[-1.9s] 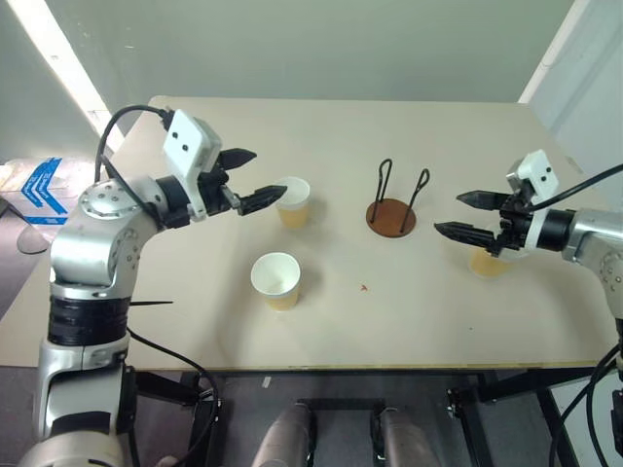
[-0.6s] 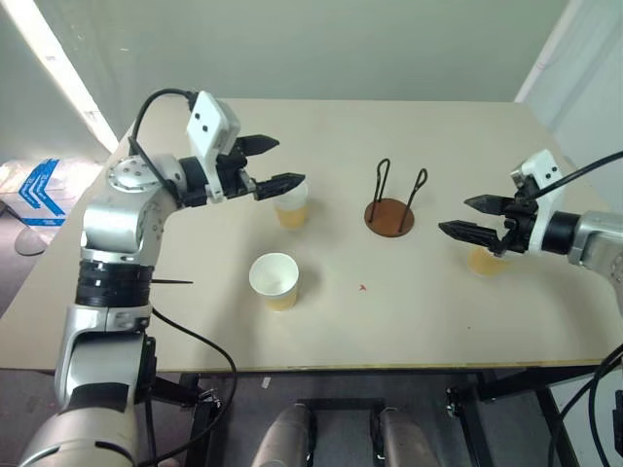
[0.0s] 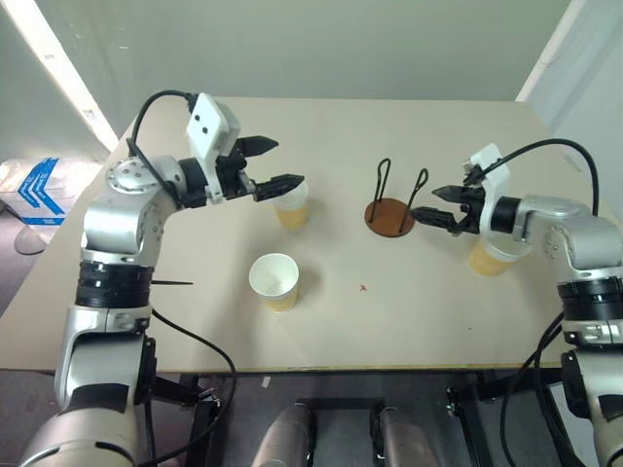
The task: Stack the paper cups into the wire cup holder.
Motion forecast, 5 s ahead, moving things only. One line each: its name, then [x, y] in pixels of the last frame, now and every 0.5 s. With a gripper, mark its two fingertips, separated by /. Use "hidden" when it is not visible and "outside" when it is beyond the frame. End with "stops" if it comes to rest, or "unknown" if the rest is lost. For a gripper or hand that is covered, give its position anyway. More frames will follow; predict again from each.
wire cup holder with wooden base: [392, 204] [392, 204] [391, 221] [382, 261] [371, 273] stops
yellow and white paper cup: [274, 281] [274, 281] [274, 281] [274, 281] [274, 281] [274, 281] [274, 281] [274, 281] [287, 258] [309, 220] [348, 208]
left gripper: [278, 144]/[305, 177] [277, 147]/[304, 180] [268, 164]/[290, 198] [283, 202]/[291, 245] [286, 212]/[291, 258] [276, 232]/[274, 281] [266, 260]/[250, 309] [274, 285]/[260, 314] [284, 268]/[281, 283] [302, 222]/[304, 237] [338, 205]/[342, 220]
right gripper: [431, 192]/[408, 211] [410, 193]/[390, 207] [401, 207]/[398, 211] [391, 250]/[388, 257] [388, 275]/[385, 290] [410, 265]/[396, 291] [423, 238]/[404, 269] [424, 233]/[404, 264] [433, 231]/[413, 266] [442, 234]/[424, 274] [448, 241]/[429, 284]

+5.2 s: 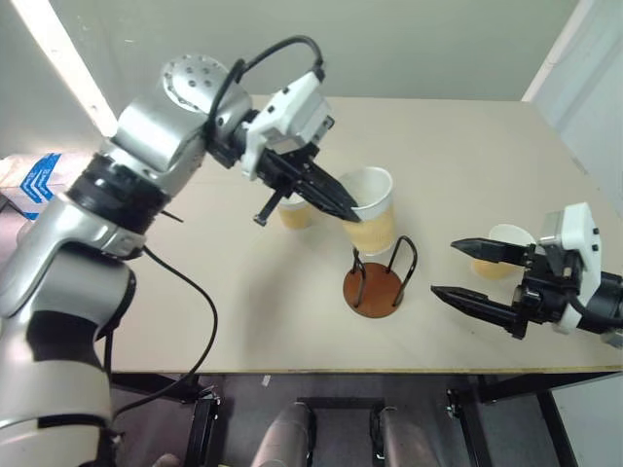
yellow and white paper cup: [368, 210] [384, 240] [384, 254] [386, 268] [381, 269] stops
yellow and white paper cup: [506, 252] [506, 252] [506, 252] [506, 252] [503, 250] [500, 249] [465, 233] [406, 207] [388, 224] [380, 248] [375, 263]
left gripper: [358, 205]/[361, 221] [376, 239]/[376, 251] [367, 221]/[361, 250] [357, 194]/[343, 244] [336, 185]/[331, 237] [326, 188]/[325, 239] [320, 197]/[317, 248] [314, 208]/[308, 260] [314, 206]/[309, 258] [316, 198]/[313, 251] [305, 190]/[303, 233]
right gripper: [450, 244]/[430, 288] [460, 242]/[436, 283] [481, 229]/[457, 270] [495, 227]/[475, 268] [502, 240]/[489, 279] [500, 247]/[488, 274] [468, 236]/[456, 257] [415, 215]/[402, 237] [395, 231]/[386, 253] [381, 240]/[381, 271] [393, 205]/[395, 251]

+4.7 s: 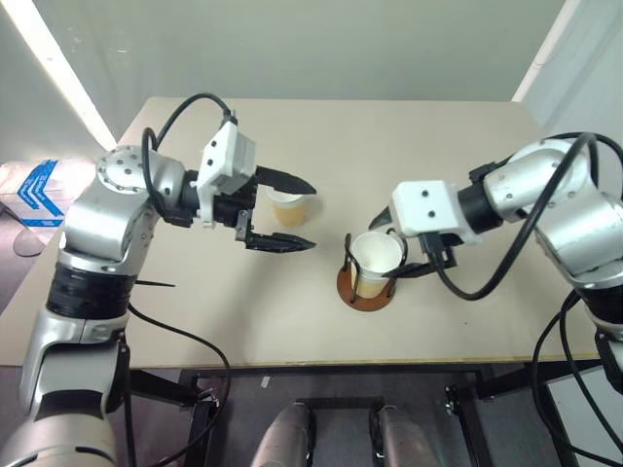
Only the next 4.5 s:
yellow and white paper cup: [290, 202] [290, 202] [290, 202] [289, 200] [284, 194] [314, 188] [354, 196] [386, 216] [387, 243] [387, 261]
left gripper: [317, 192]/[316, 245] [295, 189]/[292, 223] [289, 193]/[284, 221] [287, 198]/[283, 213] [284, 193]/[282, 202] [309, 193]/[315, 209] [347, 200]/[353, 219] [376, 216]/[380, 238] [375, 246]/[377, 266] [422, 210]/[393, 257]
right gripper: [368, 229]/[382, 276] [415, 185]/[406, 228] [434, 170]/[417, 211] [437, 165]/[419, 207] [455, 171]/[439, 213] [482, 183]/[467, 229] [477, 210]/[462, 259] [473, 227]/[457, 276] [477, 229]/[460, 278] [478, 231]/[460, 280]

